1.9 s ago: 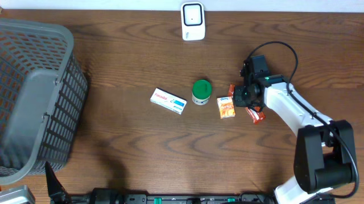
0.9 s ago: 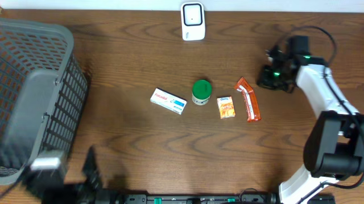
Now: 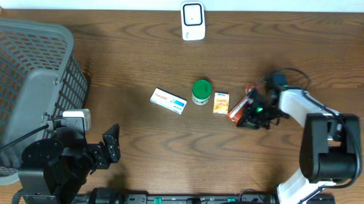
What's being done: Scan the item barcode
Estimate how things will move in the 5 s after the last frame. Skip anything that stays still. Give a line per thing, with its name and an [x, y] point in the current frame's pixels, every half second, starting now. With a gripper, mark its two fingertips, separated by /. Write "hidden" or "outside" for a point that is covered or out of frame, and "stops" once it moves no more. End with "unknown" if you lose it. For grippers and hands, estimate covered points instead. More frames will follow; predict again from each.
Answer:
red wrapped snack bar: [243, 105] [239, 109] [238, 109] [238, 109] [239, 110] [238, 112] [238, 112] [238, 111] [244, 109] stops
white jar with green lid: [201, 92] [201, 92] hidden hidden [201, 92] [201, 92] [202, 93] [202, 95] [188, 88] stops
small orange tissue pack: [221, 103] [220, 102] [220, 102] [220, 102] [220, 102] hidden hidden [221, 100] [222, 96] stops
robot's left gripper: [85, 123]/[117, 125] [113, 114]/[123, 117] [185, 89]/[186, 89] [231, 95]/[232, 95] [235, 110]/[236, 110] [233, 112]/[234, 112] [234, 106]/[235, 106] [241, 114]/[241, 113] [238, 125]/[238, 125] [243, 120]/[243, 120] [243, 113]/[243, 113]
robot's right gripper: [238, 126]/[238, 126] [233, 114]/[233, 114] [263, 99]/[263, 99] [250, 98]/[250, 98] [249, 93]/[249, 93] [244, 94]/[244, 94] [246, 102]/[246, 102] [246, 104]/[246, 104] [257, 102]/[257, 102] [258, 102]/[258, 102] [253, 101]/[253, 101]

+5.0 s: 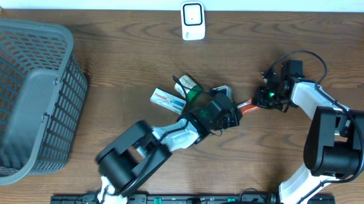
red wrapped snack bar: [243, 108] [245, 107] [247, 107] [257, 107] [262, 107] [262, 107] [262, 107] [262, 107] [262, 107] [261, 104] [259, 99]
robot's left gripper: [243, 113]/[243, 113] [237, 105]/[238, 105] [235, 106]/[236, 106] [237, 110]/[237, 110] [237, 111]/[237, 111] [208, 96]/[229, 102] [160, 87]/[189, 90] [108, 85]/[141, 80] [106, 86]/[138, 81] [103, 91]/[135, 85] [99, 93]/[132, 88]
robot's right gripper: [253, 101]/[253, 101] [249, 103]/[249, 103] [247, 102]/[249, 103] [260, 102]/[261, 103] [270, 78]/[272, 78] [265, 97]/[274, 101] [283, 98]/[296, 109] [271, 110]/[279, 122] [264, 101]/[274, 116] [267, 104]/[267, 104] [269, 95]/[269, 95]

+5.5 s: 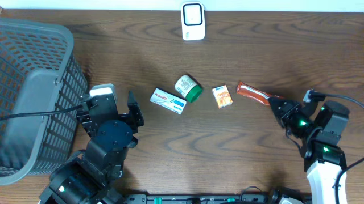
red wrapped snack bar: [257, 95] [257, 95] [257, 95] [257, 95] [257, 92] [260, 95] [258, 101] [255, 107] hidden hidden [238, 114]
small orange tissue pack: [222, 96] [222, 96] [222, 96] [222, 96] [222, 96] [222, 96] [222, 96] [222, 96] [222, 96] [222, 96] [214, 96]
robot's right gripper: [269, 99]/[271, 103] [265, 98]/[269, 119] [266, 95]/[260, 119] [272, 88]/[263, 112] [261, 101]/[261, 101] [267, 79]/[267, 79] [254, 86]/[259, 100] [246, 105]/[271, 106] [248, 124]/[266, 118] [261, 122]/[272, 118] [237, 127]/[237, 127]

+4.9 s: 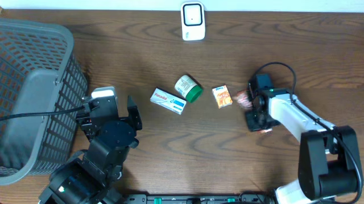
red wrapped snack bar: [253, 112] [217, 121] [211, 126] [211, 125] [201, 117] [189, 108] [198, 118] [202, 121] stops
small orange tissue pack: [222, 96] [207, 95] [207, 95] [207, 95] [206, 95] hidden [199, 90] stops
robot's right gripper: [256, 127]/[256, 127] [221, 114]/[224, 113] [203, 118]/[226, 125] [202, 127]/[220, 138] [201, 126]/[201, 126] [182, 125]/[182, 125] [206, 126]/[211, 118] [199, 128]/[221, 128] [197, 136]/[221, 121] [194, 147]/[211, 128] [195, 149]/[210, 131]

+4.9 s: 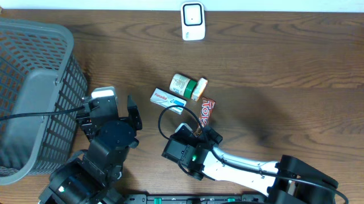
red wrapped snack bar: [204, 119] [207, 115] [212, 109] [216, 105] [217, 105] [219, 101] [220, 96] [215, 112] [196, 166] stops
robot's right gripper: [195, 150]/[211, 130] [194, 139]/[207, 124] [216, 127]/[216, 127] [219, 107]/[222, 106] [206, 134]/[229, 123] [212, 122]/[231, 111] [224, 107]/[224, 106] [208, 112]/[208, 112] [218, 120]/[218, 120] [199, 130]/[218, 129] [191, 144]/[218, 153]

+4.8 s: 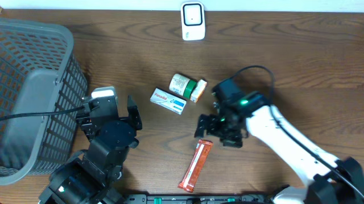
red wrapped snack bar: [196, 166] [196, 166] [196, 168] [197, 134] [202, 91] [212, 42] [200, 17] hidden hidden hidden [305, 44]
robot's right gripper: [195, 136]/[221, 144] [192, 153]/[216, 161] [200, 161]/[200, 161] [200, 122]/[200, 122] [203, 98]/[203, 98] [214, 29]/[214, 29] [197, 1]/[197, 1] [188, 1]/[188, 1] [188, 8]/[188, 8] outside [275, 20]/[275, 20]

